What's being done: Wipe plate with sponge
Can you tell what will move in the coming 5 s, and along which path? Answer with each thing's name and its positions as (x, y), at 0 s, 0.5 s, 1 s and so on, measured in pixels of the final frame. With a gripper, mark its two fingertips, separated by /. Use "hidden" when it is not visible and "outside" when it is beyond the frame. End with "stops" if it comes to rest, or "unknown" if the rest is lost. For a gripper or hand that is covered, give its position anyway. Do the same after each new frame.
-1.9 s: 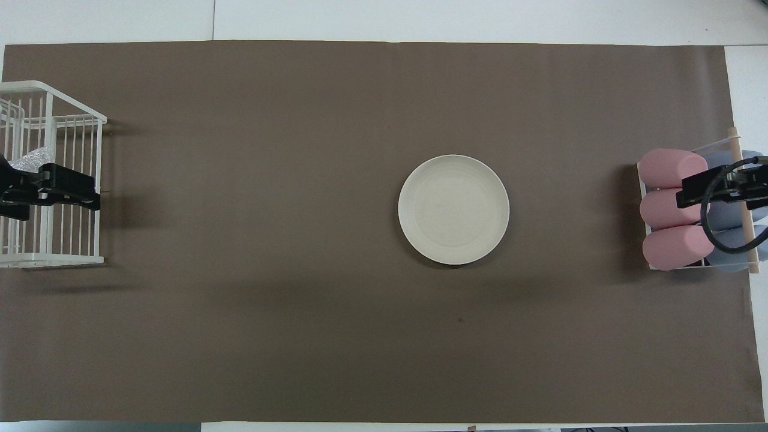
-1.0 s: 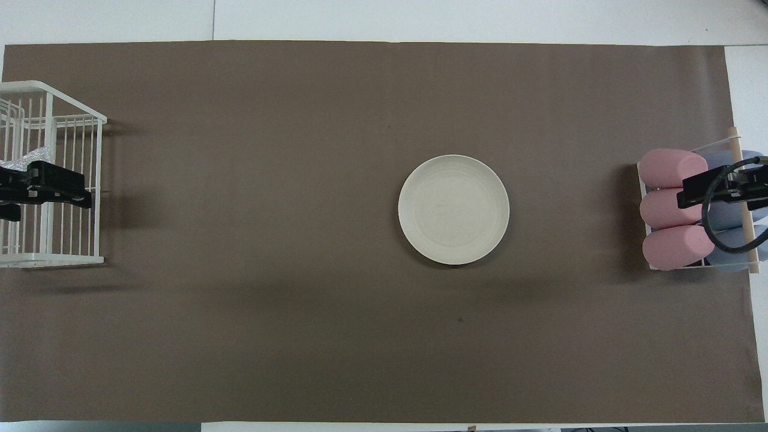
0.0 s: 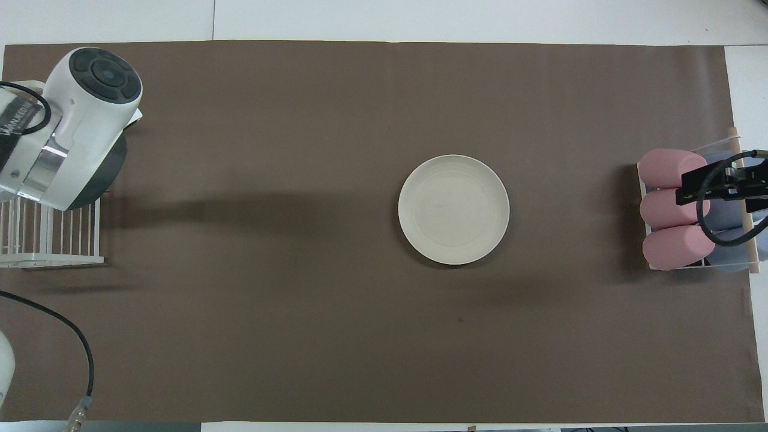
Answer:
silver mesh sponge: hidden hidden (23, 172) (38, 176) (106, 194) (177, 205) (254, 201) (319, 236) (366, 263) (388, 275) (391, 278)
robot's left gripper: (77, 170)/(10, 160) (70, 166)/(7, 152) (47, 169)/(17, 163) (29, 166)/(25, 166) (48, 172)/(44, 173) (169, 175)/(166, 177) (237, 179)/(236, 181) (305, 219)/(304, 222) (343, 250)/(342, 251) (363, 262)/(363, 263) (368, 265)/(368, 267)
robot's right gripper: (747, 202)/(681, 196) (741, 210)/(676, 192) (738, 218)/(676, 187) (731, 215)/(672, 184) (715, 220)/(661, 180) (657, 248)/(623, 191) (613, 259)/(580, 201) (522, 271)/(506, 206) (487, 275)/(477, 208) (449, 284)/(444, 215) (415, 315)/(406, 249)

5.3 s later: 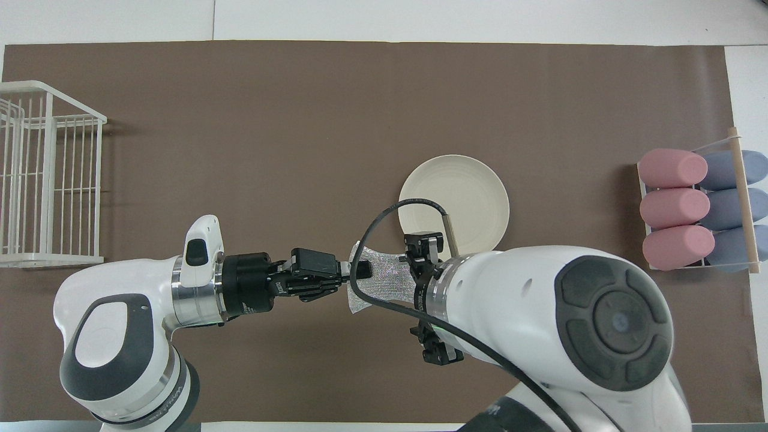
silver mesh sponge: (390, 278) (388, 281) (384, 286) (387, 275) (393, 244) (430, 231) (460, 216) (460, 215) (436, 226) (437, 226) (425, 232)
robot's left gripper: (368, 266)/(367, 268) (366, 271)/(366, 272) (365, 273)/(365, 275) (357, 267)/(355, 287) (327, 275)/(308, 294) (258, 275)/(226, 286) (220, 279)/(178, 284) (213, 278)/(170, 283) stops
robot's right gripper: (420, 326)/(409, 262) (409, 305)/(405, 278) (405, 290)/(404, 284) (408, 287)/(407, 281) (419, 227)/(418, 222) (441, 227)/(440, 223) (472, 208)/(471, 205) (461, 213)/(459, 210) (441, 223)/(439, 219) (480, 204)/(478, 201) (437, 225)/(435, 221)

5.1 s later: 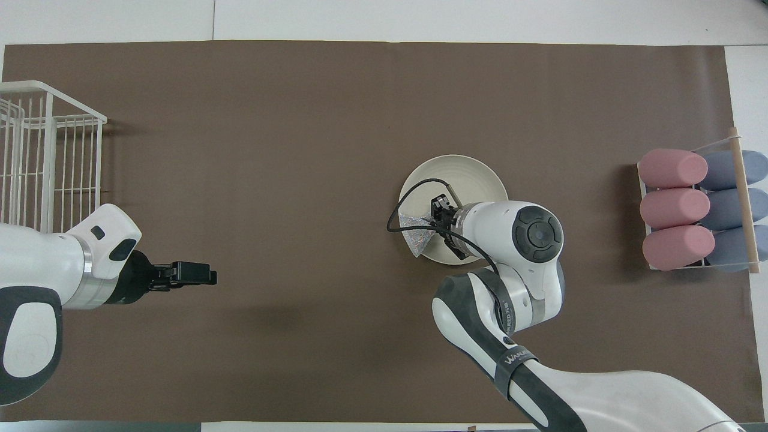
silver mesh sponge: (422, 233) (420, 224) (424, 235) (372, 275) (364, 283) (365, 281) (371, 282) (350, 283) (295, 281) (230, 279) (162, 280)
robot's left gripper: (212, 277)/(169, 284) (212, 276)/(169, 284) (243, 253)/(215, 278) (291, 227)/(285, 264) (340, 243)/(331, 276) (351, 260)/(350, 263) (351, 262)/(350, 265) (334, 262)/(333, 265) (289, 260)/(287, 262) (211, 260)/(208, 261) (118, 253)/(114, 254)
robot's right gripper: (437, 225)/(435, 222) (434, 219)/(433, 215) (453, 233)/(452, 228) (389, 284)/(388, 278) (390, 283)/(389, 278) (391, 283)/(390, 277) (410, 291)/(400, 258) (545, 263)/(496, 218) (665, 210)/(606, 193) (668, 180)/(608, 180) (693, 182)/(633, 187)

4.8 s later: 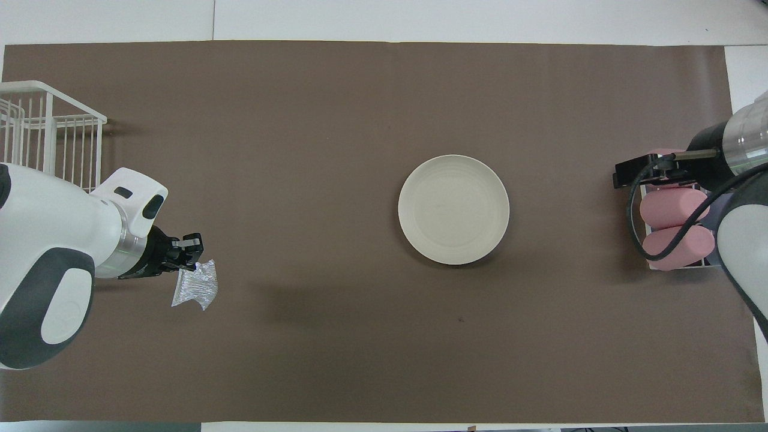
silver mesh sponge: (196, 284) (101, 272) hidden hidden hidden hidden hidden (24, 169) stops
robot's left gripper: (158, 264)/(155, 265) (71, 228)/(66, 228) (15, 190)/(10, 189) (29, 161)/(25, 161) (34, 153)/(30, 153) (35, 157)/(32, 157) (62, 156)/(14, 157) (77, 160)/(15, 166) (84, 173)/(15, 192) (90, 210)/(22, 229) (117, 218)/(55, 231)
robot's right gripper: (688, 178)/(628, 183) (698, 183)/(638, 187) (727, 182)/(664, 184) stops

